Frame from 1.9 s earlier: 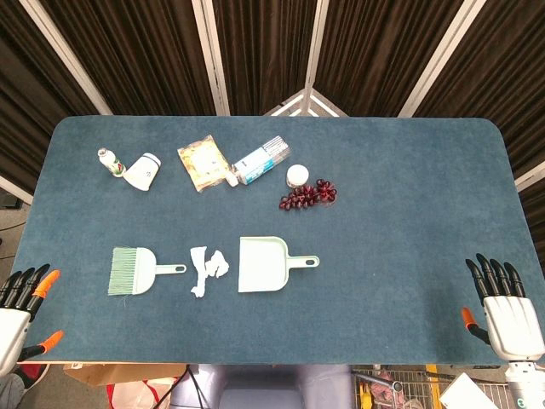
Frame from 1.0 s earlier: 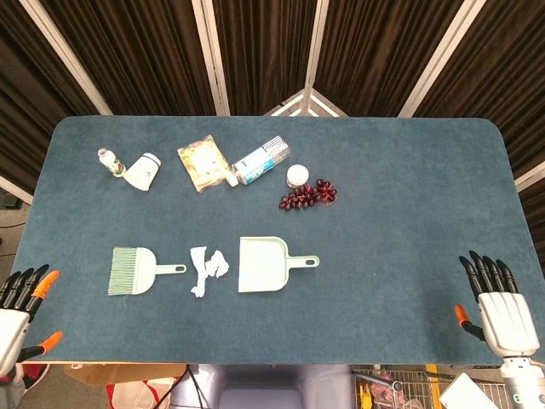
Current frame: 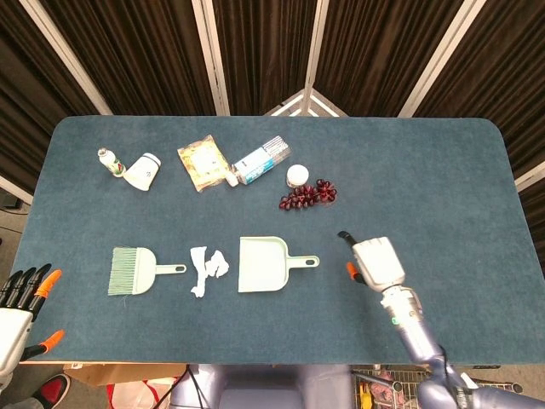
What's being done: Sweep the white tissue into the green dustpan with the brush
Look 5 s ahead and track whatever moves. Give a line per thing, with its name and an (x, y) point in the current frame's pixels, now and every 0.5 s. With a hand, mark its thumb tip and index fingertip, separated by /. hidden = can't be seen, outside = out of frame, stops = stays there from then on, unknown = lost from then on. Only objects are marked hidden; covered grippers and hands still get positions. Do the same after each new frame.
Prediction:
green dustpan: (270, 264) (270, 264) (270, 264) (270, 264) (270, 265) (270, 265) (280, 259) (283, 258) (286, 256) stops
left robot hand: (63, 331)/(60, 270) (63, 331)/(60, 270) (64, 330)/(60, 270) (64, 330)/(61, 269) (65, 330)/(61, 270) (65, 330)/(61, 270) (76, 320)/(75, 260) (108, 288)/(117, 231) (150, 265)/(156, 236) (153, 276)/(161, 248) (157, 283)/(164, 255)
right robot hand: (349, 263)/(339, 234) (330, 272)/(320, 245) (323, 273)/(316, 250) (317, 272)/(310, 251) (314, 268)/(309, 253) (313, 266)/(309, 253) (323, 259)/(318, 246) (325, 258)/(320, 245) (329, 254)/(324, 241) stops

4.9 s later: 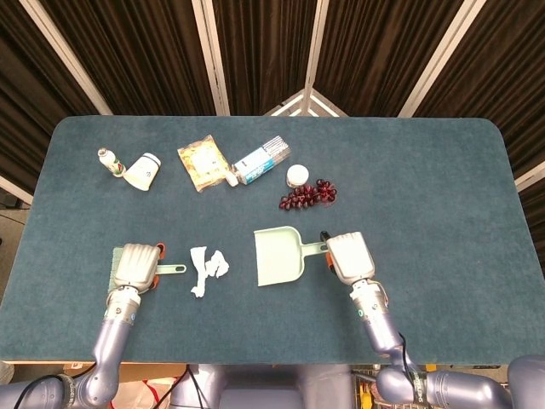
green hand brush: (141, 271) (141, 271) (141, 271) (145, 266) (160, 260) (181, 261) (204, 259) (232, 257) (258, 253) (238, 251) (239, 270)
twisted white tissue strip: (199, 271) (199, 271) (199, 271) (199, 271) (199, 271) (200, 271) (206, 271) (227, 272) (267, 275) stops
crumpled white tissue wad: (217, 264) (217, 264) (217, 264) (217, 264) (217, 264) (217, 264) (220, 264) hidden hidden (255, 261) (255, 262)
left robot hand: (155, 283)/(162, 254) (165, 282)/(171, 257) (162, 280)/(165, 260) (163, 274)/(165, 259) (174, 266)/(175, 254) (192, 265)/(192, 253) (216, 264)/(216, 251) (244, 263)/(244, 251) (267, 260)/(267, 247) (246, 256)/(246, 245) (250, 276)/(250, 263)

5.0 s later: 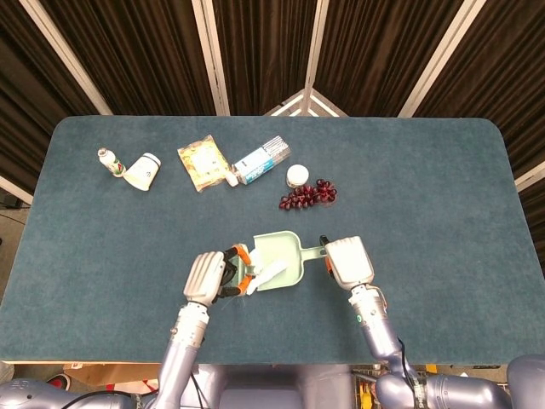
green hand brush: (239, 270) (252, 269) (267, 266) (284, 258) (281, 251) (266, 235) (248, 224) (205, 214) (155, 237) (170, 249) (176, 251)
twisted white tissue strip: (267, 276) (270, 276) (276, 273) (290, 264) (295, 262) stops
crumpled white tissue wad: (255, 262) hidden hidden hidden hidden (285, 253) stops
left robot hand: (250, 276)/(250, 263) (262, 275)/(262, 262) (276, 272)/(276, 259) (294, 266)/(294, 252) (290, 260)/(289, 247) (272, 246)/(273, 231) (255, 235)/(256, 220) (212, 234)/(217, 219) (162, 249)/(171, 230) (145, 259)/(162, 219) (124, 299)/(136, 243)
right robot hand: (328, 257)/(323, 244) (327, 258)/(322, 244) (326, 258)/(322, 244) (325, 255)/(321, 242) (330, 255)/(324, 241) (333, 258)/(328, 238) (341, 259)/(331, 225) (350, 255)/(339, 218) (354, 257)/(344, 219) (360, 257)/(351, 219) (395, 273)/(392, 226)

